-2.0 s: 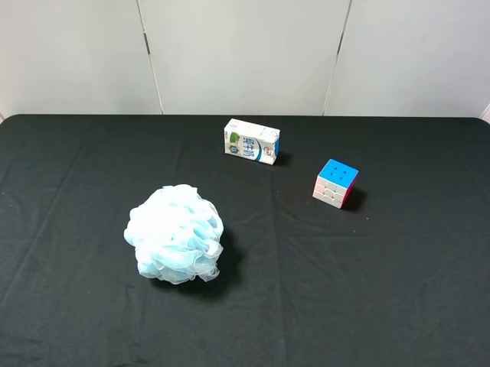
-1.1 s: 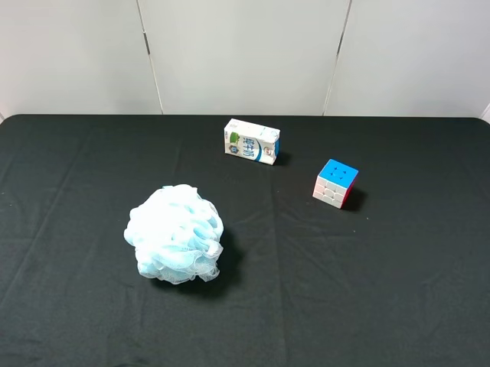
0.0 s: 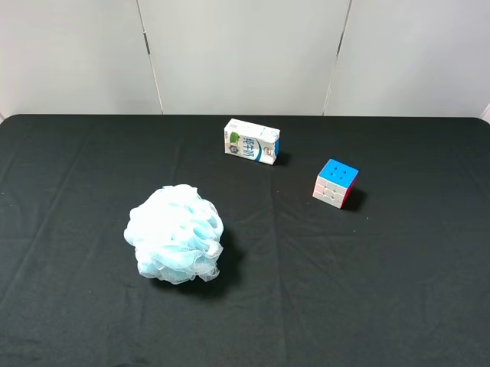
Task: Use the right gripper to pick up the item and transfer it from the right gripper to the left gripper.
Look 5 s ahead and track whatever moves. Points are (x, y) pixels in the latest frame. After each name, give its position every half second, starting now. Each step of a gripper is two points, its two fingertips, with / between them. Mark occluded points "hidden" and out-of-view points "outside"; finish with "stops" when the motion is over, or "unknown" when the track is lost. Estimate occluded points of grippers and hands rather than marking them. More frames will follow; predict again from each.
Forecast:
Rubik's cube: (335, 183) (335, 183) (335, 183) (335, 183) (335, 183) (335, 183) (335, 183) (335, 183) (335, 183) (337, 179) (340, 171)
right gripper: outside outside (386, 137)/(390, 125) (337, 171)/(345, 155) (332, 189)/(344, 163) (327, 197)/(342, 168) (323, 200)/(340, 169) (325, 199)/(342, 169) (326, 203)/(341, 176) (328, 199)/(342, 174) (331, 190)/(345, 166)

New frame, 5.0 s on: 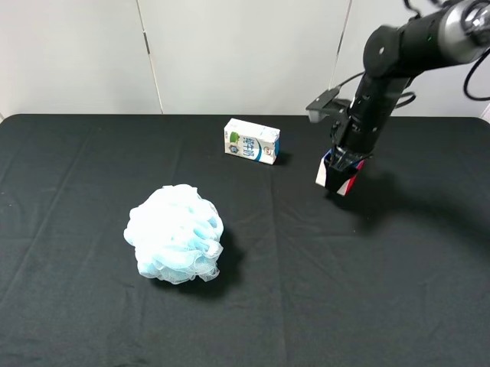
Rubik's cube: (340, 171) (347, 136) (349, 109) (339, 107) (306, 131) (281, 112) (274, 101) (270, 95) (266, 88) (264, 83) (263, 80)
right gripper: (331, 190)/(345, 166) (332, 156)/(348, 134) (328, 131)/(346, 108) (317, 132)/(336, 105) (286, 157)/(308, 124) (255, 136)/(282, 109) (246, 126)/(274, 102) (241, 119)/(271, 97) (237, 112)/(268, 91) (233, 105)/(266, 89) (229, 98)/(266, 88)
left gripper: outside outside outside outside outside outside outside outside (23, 205)/(0, 126) (79, 195)/(49, 118) (167, 179)/(126, 104)

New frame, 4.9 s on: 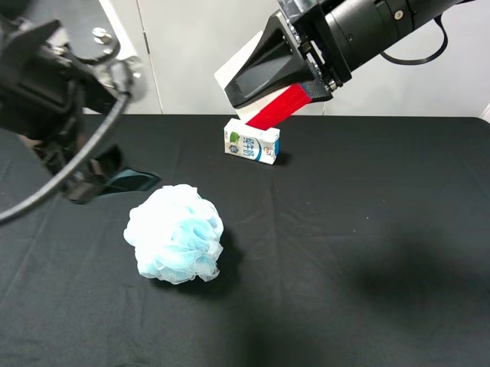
Rubik's cube: (263, 80) (262, 76) (262, 75) (262, 75) (262, 75) (263, 74) (266, 72) (269, 68) (270, 69) (272, 73) (274, 74)
right gripper: (230, 99)/(266, 89) (228, 94)/(265, 87) (227, 93)/(265, 87) (227, 93)/(265, 87) (227, 93)/(265, 87) (227, 91)/(265, 87) (219, 81)/(272, 92) (225, 70)/(282, 79) (255, 45)/(302, 58) (287, 18)/(326, 42) (307, 2)/(347, 24)
left gripper: (158, 181)/(118, 106) (212, 167)/(172, 92) (246, 151)/(202, 77) (276, 134)/(229, 60) (287, 126)/(239, 53) (287, 117)/(244, 52) (286, 111)/(249, 52) stops

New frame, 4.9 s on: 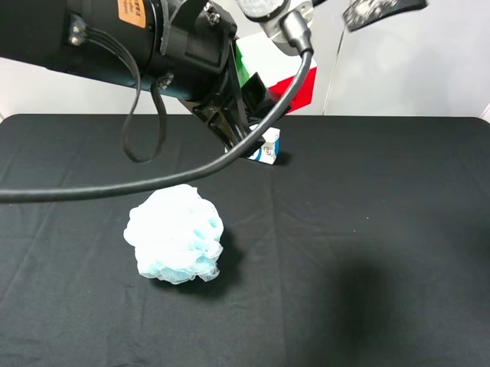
Rubik's cube: (274, 74) (274, 74) (259, 109) (242, 150) (240, 181) (236, 197) (212, 175) (209, 172) (209, 171) (203, 152) (159, 97)
left gripper: (288, 109)/(252, 52) (288, 109)/(252, 52) (268, 146)/(243, 89) (245, 185)/(231, 128) (240, 218)/(232, 159) (234, 234)/(230, 174) (211, 208)/(211, 154) (208, 205)/(207, 151) (209, 204)/(208, 150) (203, 184)/(201, 132) (162, 125)/(156, 80)

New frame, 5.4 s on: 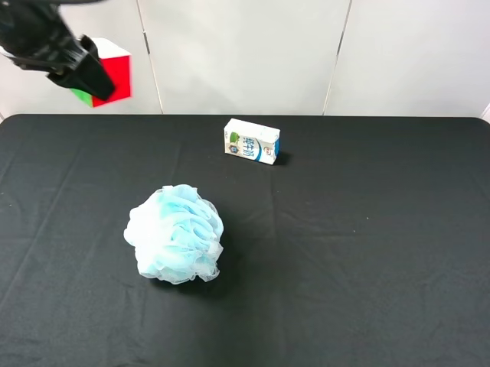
Rubik's cube: (100, 73) (90, 112) (113, 166) (123, 166) (134, 167) (139, 167) stops
left gripper: (109, 96)/(96, 60) (103, 126)/(80, 104) (124, 178)/(98, 165) (129, 181)/(93, 170) (134, 184)/(89, 174) (132, 171)/(80, 163) (123, 143)/(67, 137) (94, 67)/(25, 60) (36, 47)/(3, 36) outside outside

